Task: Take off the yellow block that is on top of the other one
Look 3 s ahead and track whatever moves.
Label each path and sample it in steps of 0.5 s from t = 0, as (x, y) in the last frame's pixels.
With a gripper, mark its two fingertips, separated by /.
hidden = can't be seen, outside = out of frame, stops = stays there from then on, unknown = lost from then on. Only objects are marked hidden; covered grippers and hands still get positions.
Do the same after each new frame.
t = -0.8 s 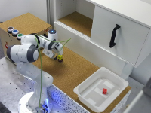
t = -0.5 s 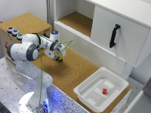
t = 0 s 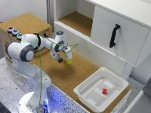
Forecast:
gripper: (67, 56)/(67, 56) (69, 57)/(69, 57) (68, 57)/(67, 56) (69, 58)/(65, 54) stops

